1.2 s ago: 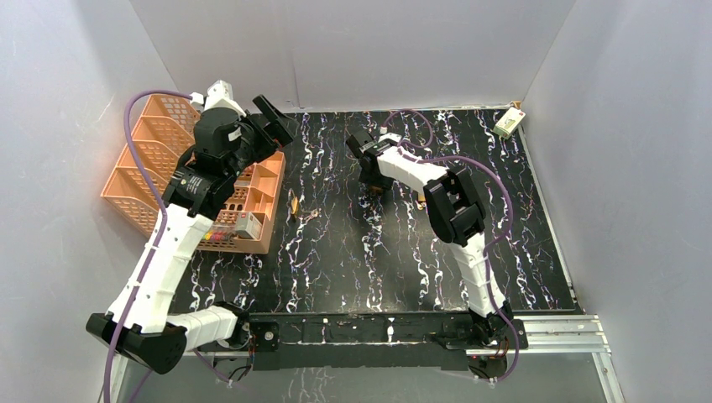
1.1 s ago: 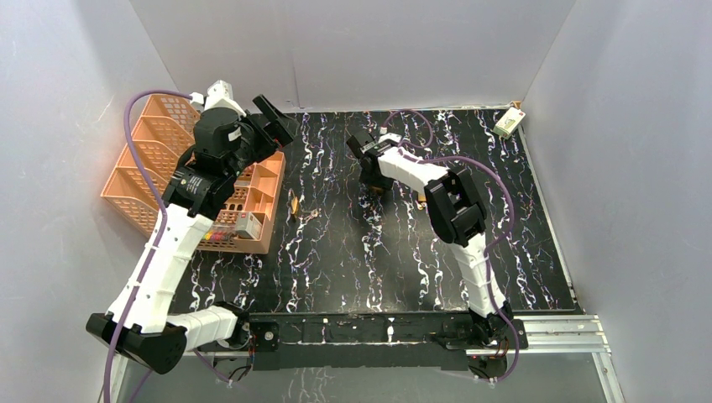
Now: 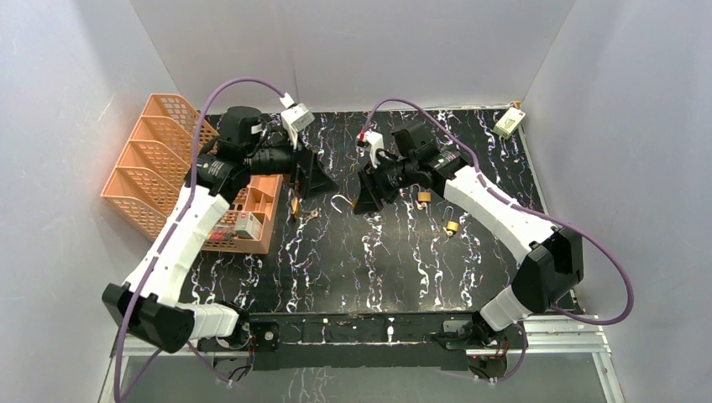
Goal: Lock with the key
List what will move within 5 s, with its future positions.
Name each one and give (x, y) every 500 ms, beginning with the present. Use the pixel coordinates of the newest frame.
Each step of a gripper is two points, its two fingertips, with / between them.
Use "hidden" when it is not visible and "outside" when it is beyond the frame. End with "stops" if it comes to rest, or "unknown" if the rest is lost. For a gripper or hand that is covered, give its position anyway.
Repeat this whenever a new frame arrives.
large brass padlock: (349, 205) (354, 199) (354, 190) (354, 182) (352, 177) (354, 155) (355, 126) (354, 117) stops
robot's left gripper: (324, 166)/(339, 186) (338, 177)/(345, 184) (341, 182)/(345, 186) (345, 178)/(347, 180) (347, 182)/(347, 182) (349, 159)/(349, 160) (348, 116)/(349, 117) stops
robot's right gripper: (354, 210)/(362, 201) (362, 202)/(370, 191) (359, 191)/(368, 178) (356, 192)/(364, 179) (354, 188)/(363, 175) (356, 152)/(375, 124) (364, 119)/(384, 91) (354, 139)/(368, 112) (363, 136)/(368, 110) (358, 135)/(361, 113) (358, 123)/(358, 116)

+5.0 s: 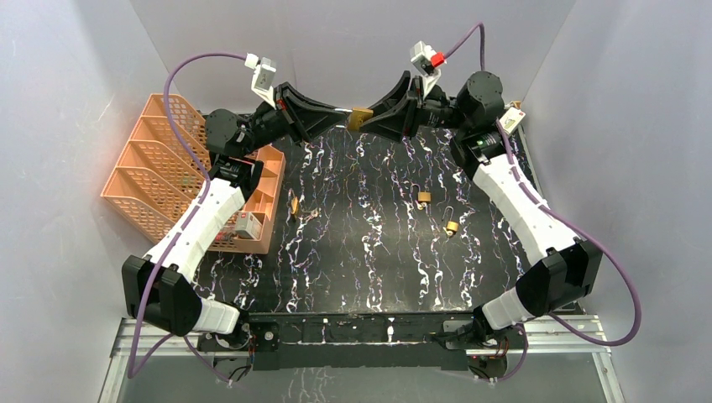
large brass padlock: (352, 118) (357, 119) (376, 127) (371, 132) (370, 132) (370, 131) (370, 130) (371, 130) (372, 130) (371, 131) (368, 136)
robot's left gripper: (345, 112)/(345, 113) (339, 102)/(344, 122) (338, 115)/(334, 127) (352, 133)/(348, 140) (352, 133)/(349, 138) (351, 134)/(350, 135) (353, 135)/(352, 136) (353, 133)/(353, 135) (358, 136)/(358, 137) (359, 135)/(359, 136) (357, 145)/(356, 146)
robot's right gripper: (358, 126)/(359, 115) (367, 119)/(366, 117) (387, 126)/(386, 123) (379, 131)/(377, 128) (378, 131)/(377, 128) (378, 130)/(377, 127) (379, 129)/(378, 127) (378, 129)/(377, 127) (379, 130)/(377, 127) (375, 131)/(374, 128) (370, 139)/(368, 136)

